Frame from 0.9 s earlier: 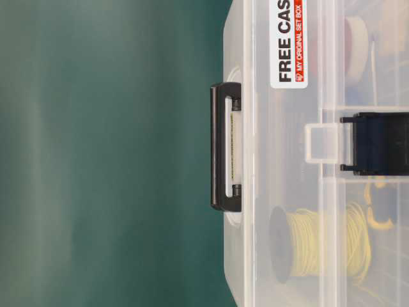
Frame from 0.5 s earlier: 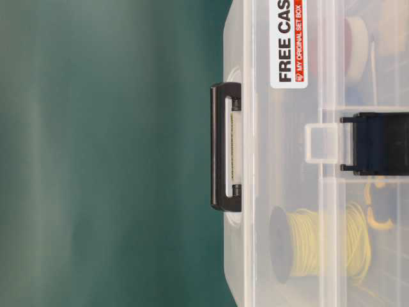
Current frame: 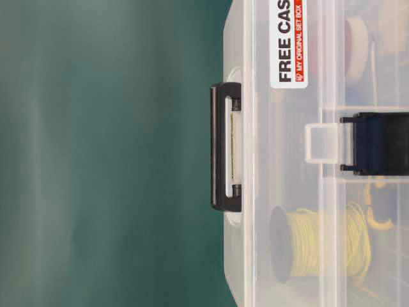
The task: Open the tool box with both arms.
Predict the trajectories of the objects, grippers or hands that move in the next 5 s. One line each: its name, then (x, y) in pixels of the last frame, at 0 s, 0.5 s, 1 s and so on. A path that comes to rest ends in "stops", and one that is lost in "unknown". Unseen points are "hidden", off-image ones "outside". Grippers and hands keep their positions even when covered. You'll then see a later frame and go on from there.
translucent plastic tool box lid: (272, 147) (272, 147) (272, 147) (267, 148) (240, 150) (222, 151) (214, 151) (205, 151) (204, 149) (203, 146) (205, 145)

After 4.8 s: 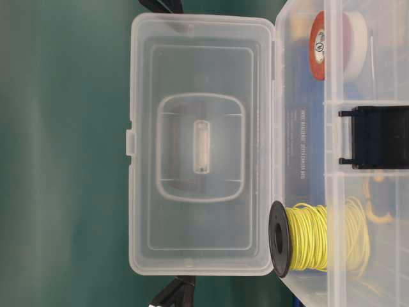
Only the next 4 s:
translucent plastic tool box lid: (202, 145) (209, 147) (216, 149) (224, 151) stops

